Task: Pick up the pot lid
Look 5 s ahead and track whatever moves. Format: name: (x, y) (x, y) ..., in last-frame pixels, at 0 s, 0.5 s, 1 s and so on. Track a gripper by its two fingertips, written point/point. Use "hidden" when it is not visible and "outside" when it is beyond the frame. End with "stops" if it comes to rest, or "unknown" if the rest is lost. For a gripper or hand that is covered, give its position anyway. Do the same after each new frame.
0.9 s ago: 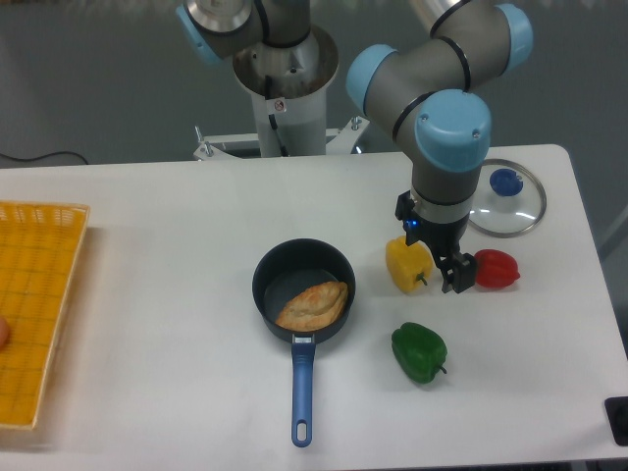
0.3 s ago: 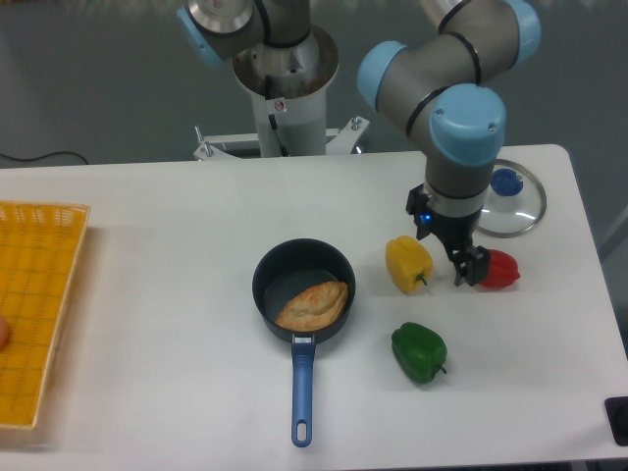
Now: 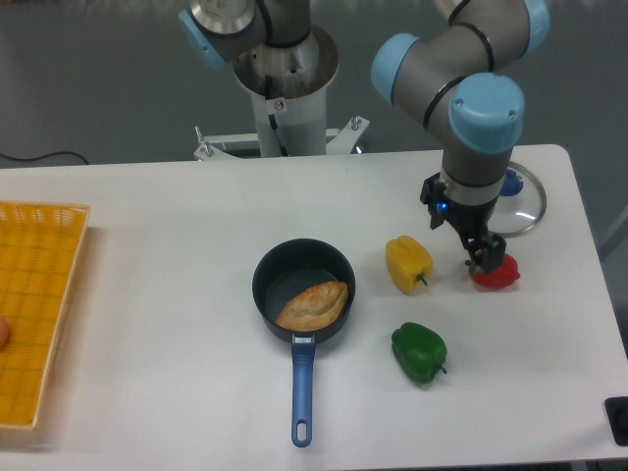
gripper: (477, 269)/(441, 228) (498, 240)/(457, 204) (532, 205)/(487, 174) (545, 189)/(514, 151) (531, 199)/(507, 160) (525, 204)/(500, 166) (522, 194)/(497, 157) (530, 194)/(503, 159) (525, 198)/(498, 163) (520, 199)/(493, 165) (520, 199)/(493, 165)

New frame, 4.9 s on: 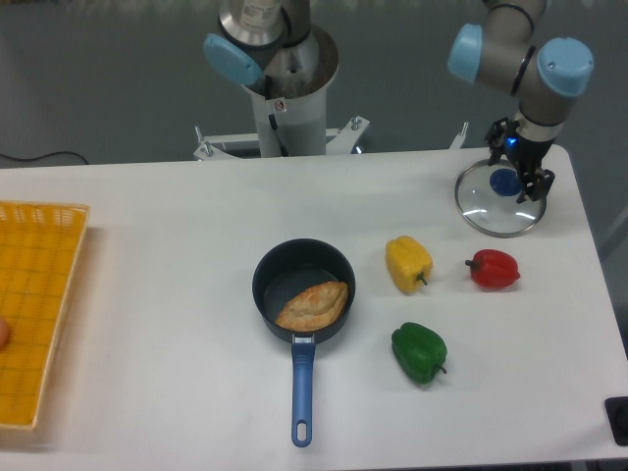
glass pot lid with blue knob: (500, 198) (500, 198) (500, 198) (500, 198) (500, 198) (500, 198) (501, 197) (503, 199) (497, 204) (492, 209) (483, 219)
gripper: (521, 199)/(493, 165) (519, 200)/(492, 167) (516, 201)/(491, 168) (514, 202)/(489, 170) (511, 199)/(491, 173) (509, 198)/(492, 175) (509, 197)/(494, 178) (514, 200)/(499, 181) (510, 202)/(494, 183) (501, 211)/(484, 191) (491, 221)/(474, 201)

